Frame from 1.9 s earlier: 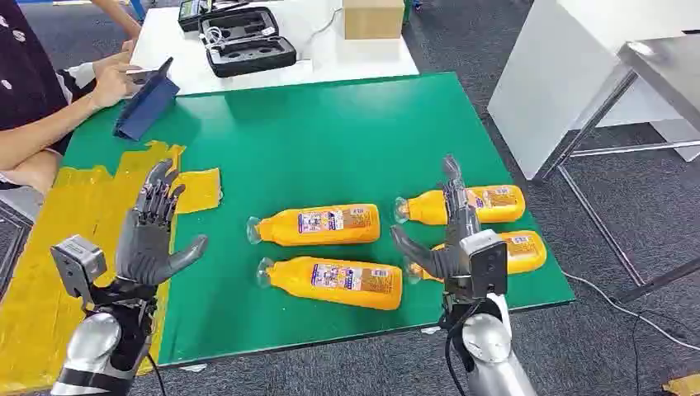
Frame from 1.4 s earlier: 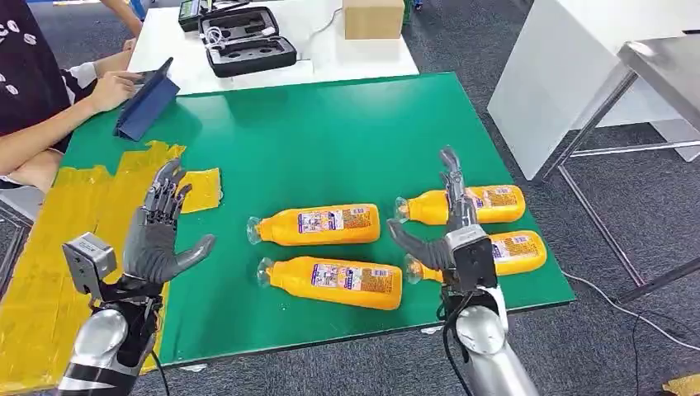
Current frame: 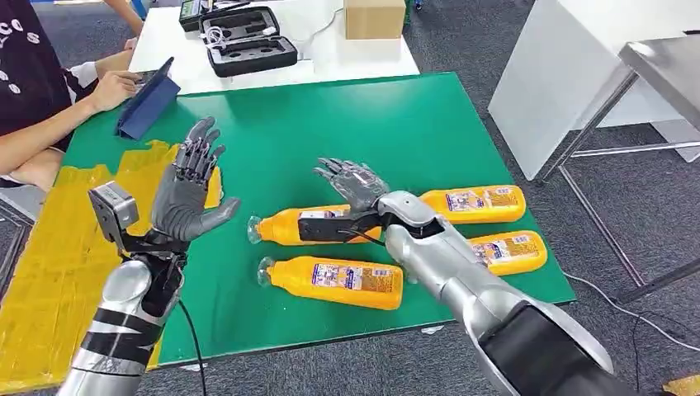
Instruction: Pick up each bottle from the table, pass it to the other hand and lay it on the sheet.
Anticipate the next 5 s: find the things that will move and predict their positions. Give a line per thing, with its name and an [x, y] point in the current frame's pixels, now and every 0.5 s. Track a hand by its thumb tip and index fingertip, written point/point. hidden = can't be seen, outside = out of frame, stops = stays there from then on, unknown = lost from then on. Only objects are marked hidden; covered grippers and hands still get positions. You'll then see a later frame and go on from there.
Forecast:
orange detergent bottle: [317, 225] [317, 225] [318, 227] [322, 231] [325, 221] [329, 175] [327, 144] [298, 157] [252, 183] [236, 193] [223, 191]
left robot hand: [237, 201]/[211, 119] [240, 199]/[215, 117] [242, 200]/[219, 119] [244, 212]/[222, 133] [245, 219]/[222, 140] [244, 217]/[220, 137] [243, 211]/[220, 127] [242, 208]/[226, 116] [244, 211]/[232, 112] [248, 219]/[243, 137] [243, 210]/[236, 153]
right robot hand: [334, 216]/[315, 170] [342, 228]/[325, 188] [349, 241]/[336, 205] [356, 248]/[349, 210] [360, 240]/[356, 199] [361, 216]/[373, 166] [348, 204]/[374, 151] [320, 219]/[343, 164] [291, 240]/[301, 179] [281, 248]/[287, 187] [282, 248]/[291, 179]

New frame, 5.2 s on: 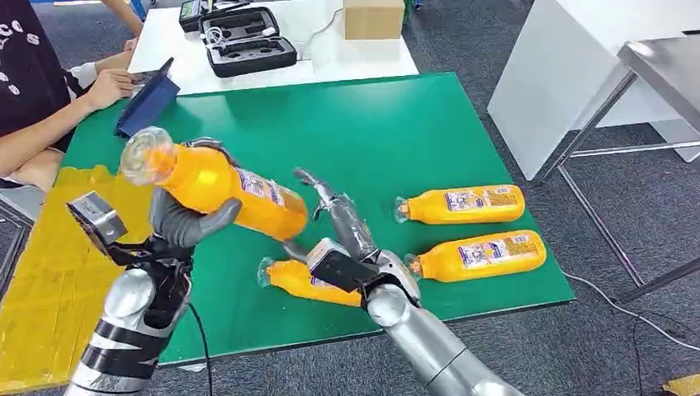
orange detergent bottle: [218, 187] [159, 189] [106, 202] [107, 235] [118, 242] [124, 242] [124, 242] [124, 242] [124, 242] [124, 242] [126, 213]
orange detergent bottle: [332, 283] [332, 283] [332, 283] [332, 283] [332, 282] [333, 279] [336, 274] [335, 273] [338, 250] [359, 203] [363, 177]
left robot hand: [238, 202]/[227, 153] [196, 199]/[185, 154] [157, 206]/[147, 167] [157, 230]/[148, 198] [176, 232]/[150, 192] [189, 226]/[138, 171] [175, 215]/[103, 149] [154, 213]/[64, 139] [151, 215]/[52, 130] [209, 226]/[156, 139] [265, 238]/[256, 154]
right robot hand: [285, 245]/[297, 172] [303, 248]/[329, 166] [319, 256]/[354, 168] [325, 273]/[342, 193] [334, 285]/[334, 214] [343, 297]/[333, 235] [348, 303]/[333, 247] [346, 300]/[330, 246] [342, 279]/[341, 228] [353, 241]/[374, 190] [357, 221]/[386, 169]
human hand on the left: [126, 72]/[138, 79] [125, 73]/[137, 79] [125, 73]/[139, 79] [127, 73]/[141, 78] [127, 73]/[140, 77] [127, 72]/[142, 75] [127, 73]/[143, 76] [127, 75]/[145, 79] [127, 76]/[145, 80] [103, 76]/[113, 77] [88, 86]/[99, 89]

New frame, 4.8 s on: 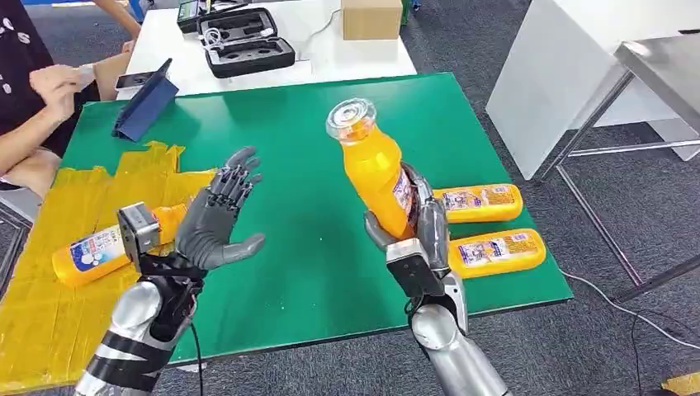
orange detergent bottle: [124, 242] [128, 169] [140, 108] [175, 93] [183, 90] stops
orange detergent bottle: [377, 171] [342, 187] [306, 205] [273, 227] [267, 230] [269, 225] [253, 217] [233, 209] [182, 187] [118, 175] [144, 189]
left robot hand: [262, 237]/[253, 150] [270, 239]/[260, 159] [275, 241]/[267, 165] [270, 241]/[271, 159] [268, 236]/[267, 184] [271, 230]/[269, 186] [260, 212]/[253, 177] [246, 192]/[232, 166] [217, 173]/[192, 151] [186, 188]/[179, 148] [211, 207]/[212, 171]
right robot hand: [368, 216]/[401, 164] [342, 229]/[364, 176] [317, 243]/[327, 188] [292, 262]/[294, 205] [286, 264]/[287, 208] [288, 260]/[289, 203] [302, 241]/[322, 180] [318, 219]/[362, 151] [338, 201]/[406, 133] [376, 192]/[466, 127] [401, 191]/[499, 131]
human hand on the left: [80, 77]/[82, 73] [100, 99]/[123, 112] [118, 113]/[155, 136] [126, 93]/[149, 107] [91, 83]/[106, 102] [87, 85]/[110, 105] [101, 81]/[123, 94] [116, 75]/[133, 80] stops

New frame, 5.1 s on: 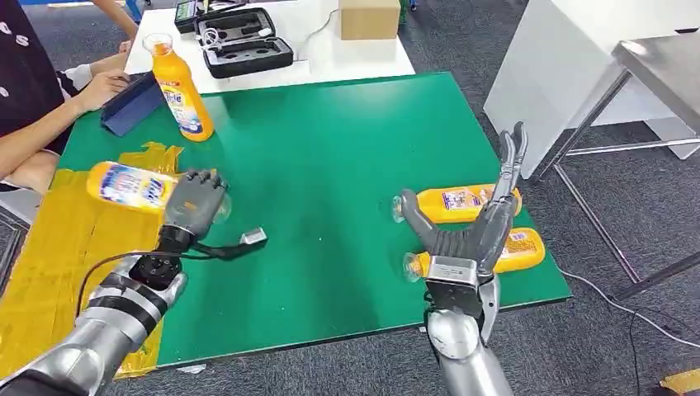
orange detergent bottle: [154, 193] [148, 236] [148, 237] [146, 244] [142, 225] [139, 186] [136, 147] [153, 103] [158, 101] stops
orange detergent bottle: [460, 205] [458, 207] [459, 207] [461, 207] [462, 207] [462, 207] [462, 207] [462, 207] [467, 208] [477, 210] [481, 219]
orange detergent bottle: [478, 254] [476, 256] [477, 256] [478, 257] [479, 257] [479, 257] [479, 257] [479, 257] [485, 269] stops
left robot hand: [219, 210]/[221, 177] [215, 239]/[212, 211] [220, 231]/[203, 198] [230, 235]/[202, 186] [232, 240]/[201, 177] [228, 241]/[197, 169] [223, 242]/[192, 160] [226, 238]/[196, 156] [231, 239]/[203, 160] [232, 240]/[205, 163] [231, 242]/[204, 167]
right robot hand: [406, 191]/[504, 132] [401, 204]/[482, 139] [398, 203]/[469, 144] [396, 210]/[452, 147] [407, 214]/[443, 151] [428, 212]/[441, 155] [448, 210]/[440, 159] [457, 221]/[447, 176] [468, 226]/[459, 188] [479, 232]/[469, 192] [481, 238]/[473, 201]
human hand on the left: [117, 73]/[130, 79] [119, 78]/[131, 84] [121, 79]/[135, 83] [121, 77]/[136, 81] [115, 91]/[135, 100] [107, 117]/[135, 133] [98, 142]/[135, 166] [147, 119]/[173, 130] [103, 71]/[114, 77] [112, 70]/[125, 75] [117, 73]/[131, 78]

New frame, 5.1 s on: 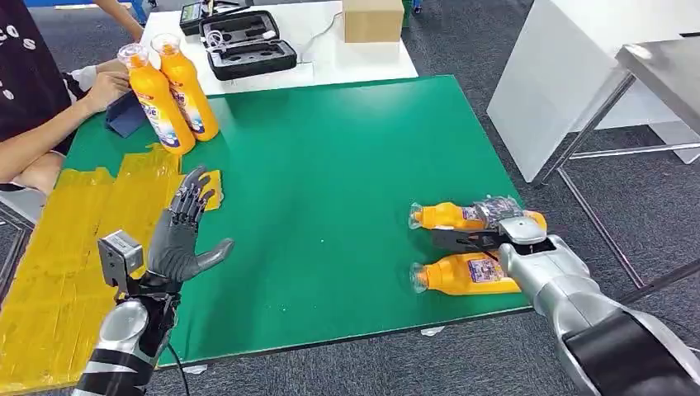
orange detergent bottle: [481, 221] [462, 202] [427, 173] [402, 162] [380, 165] [343, 174] [311, 183] [297, 190] [285, 197] [276, 205] [272, 208]
left robot hand: [231, 242]/[203, 167] [238, 243]/[211, 170] [256, 241]/[234, 159] [265, 233]/[245, 147] [271, 228]/[254, 141] [279, 225]/[264, 139] [287, 225]/[275, 139] [297, 234]/[286, 147] [295, 233]/[287, 148] [296, 229]/[283, 145] [297, 228]/[289, 166]
right robot hand: [481, 240]/[474, 203] [463, 222]/[454, 183] [424, 200]/[431, 155] [388, 189]/[422, 157] [356, 188]/[402, 168] [323, 200]/[368, 174] [296, 212]/[337, 179] [292, 220]/[319, 178] [286, 227]/[304, 177] [280, 233]/[295, 184] [276, 235]/[291, 188]

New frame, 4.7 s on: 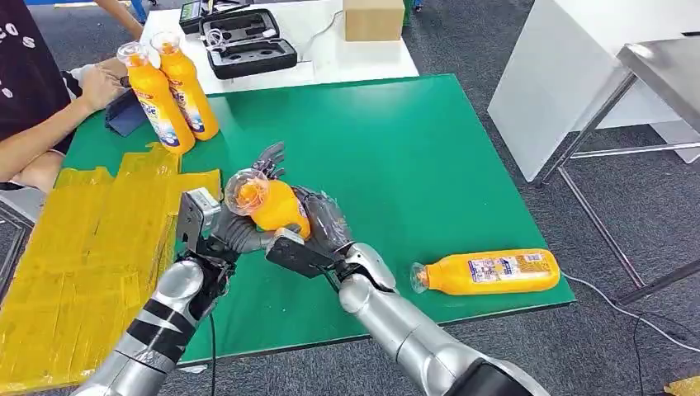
orange detergent bottle: [273, 208] [271, 208] [269, 206] [217, 194] [165, 182] [133, 184] [132, 208] [130, 231] [113, 196] [96, 162] [91, 129]
left robot hand: [299, 228]/[282, 143] [295, 228]/[293, 182] [294, 224]/[290, 180] [253, 212]/[247, 166] [213, 200]/[204, 152] [186, 197]/[177, 150] [180, 210]/[173, 166] [175, 222]/[168, 183] [184, 231]/[168, 182] [193, 241]/[168, 180] [200, 249]/[168, 180]
right robot hand: [278, 235]/[292, 187] [275, 235]/[290, 189] [273, 234]/[289, 187] [313, 222]/[346, 165] [353, 211]/[402, 142] [384, 207]/[443, 133] [400, 216]/[459, 141] [417, 224]/[476, 150] [451, 247]/[490, 178] [486, 270]/[505, 207] [517, 289]/[520, 229]
human hand on the left: [110, 70]/[124, 81] [110, 70]/[124, 81] [110, 70]/[124, 81] [110, 71]/[122, 82] [109, 73]/[120, 83] [103, 73]/[113, 81] [89, 73]/[96, 75] [75, 72]/[80, 68] [81, 100]/[99, 102] [86, 127]/[118, 137] [94, 144]/[137, 160]

